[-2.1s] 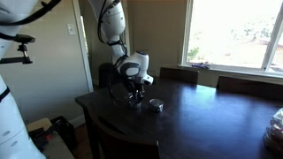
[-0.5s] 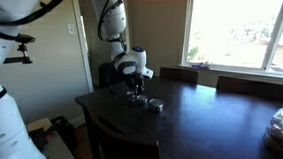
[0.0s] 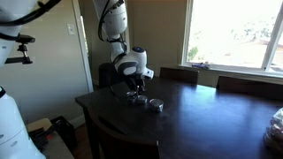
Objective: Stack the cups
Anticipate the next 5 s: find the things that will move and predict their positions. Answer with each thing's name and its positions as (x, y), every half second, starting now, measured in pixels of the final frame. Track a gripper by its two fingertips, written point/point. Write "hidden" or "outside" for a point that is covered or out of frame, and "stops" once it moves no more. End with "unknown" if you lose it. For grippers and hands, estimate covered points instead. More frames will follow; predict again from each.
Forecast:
gripper: (141, 94)/(140, 93) (143, 99)/(139, 94) (143, 100)/(138, 94) (143, 99)/(141, 97) (144, 98)/(143, 97) (143, 97)/(143, 97) (142, 97)/(142, 97) (142, 96)/(141, 95) (140, 94)/(139, 93) (139, 101)/(135, 97) (141, 102)/(135, 96)

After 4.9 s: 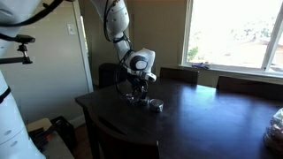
medium metal measuring cup: (143, 100) (143, 100) (144, 100) (145, 99) (147, 96) (148, 94) (152, 91) (154, 91) (153, 94) (153, 91) (155, 89)
small metal measuring cup: (130, 97) (130, 97) (130, 97) (130, 96) (131, 96) (133, 96) (136, 96) (138, 97) (137, 97) (138, 96) (140, 96)
gripper: (140, 102)/(134, 96) (140, 105)/(135, 98) (139, 105)/(137, 101) (139, 103)/(139, 102) (141, 100)/(141, 100) (143, 97)/(143, 96) (148, 94)/(147, 94) (149, 95)/(148, 94) (149, 97)/(148, 96) (148, 94)/(148, 94) (150, 91)/(150, 91)

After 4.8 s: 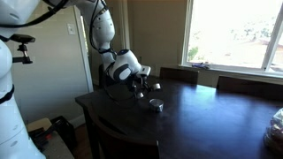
medium metal measuring cup: (155, 87) (155, 92) (155, 92) (155, 92) (157, 92) (160, 91) (160, 93) (159, 91) (161, 87) (161, 90) (160, 93)
gripper: (150, 91)/(149, 90) (150, 94)/(149, 94) (149, 94)/(149, 94) (150, 94)/(149, 94) (149, 95)/(149, 94) (154, 94)/(154, 93) (152, 96)/(152, 95) (154, 92)/(154, 91) (157, 90)/(156, 90) (156, 93)/(156, 92) (154, 97)/(154, 96)

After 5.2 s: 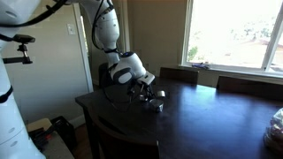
medium metal measuring cup: (160, 94) (157, 95) (156, 98) (156, 101) stops
gripper: (153, 97)/(153, 97) (151, 98)/(151, 97) (149, 99)/(149, 99) (150, 100)/(149, 96) (149, 103)/(148, 93) (145, 107)/(143, 96) (145, 108)/(142, 97) (146, 107)/(143, 96) (147, 95)/(142, 86) (156, 90)/(149, 84) (155, 92)/(147, 88)

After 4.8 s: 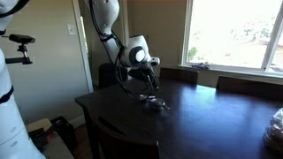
gripper: (157, 90)/(149, 86) (153, 92)/(144, 90) (153, 92)/(144, 90) (155, 89)/(144, 90) (156, 92)/(145, 94) (155, 96)/(144, 97) (152, 100)/(145, 101) (149, 100)/(147, 100) (146, 98)/(145, 98) (145, 98)/(142, 98) (144, 99)/(143, 99)

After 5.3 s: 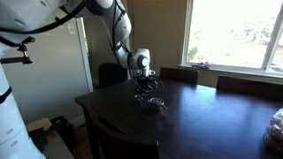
gripper: (144, 99)/(143, 99) (143, 98)/(142, 97) (144, 94)/(142, 93) (147, 93)/(140, 92) (148, 97)/(136, 99) (145, 99)/(134, 102) (144, 98)/(133, 101) (144, 96)/(133, 100) (144, 95)/(134, 99) (142, 96)/(132, 99) (138, 97)/(130, 99)

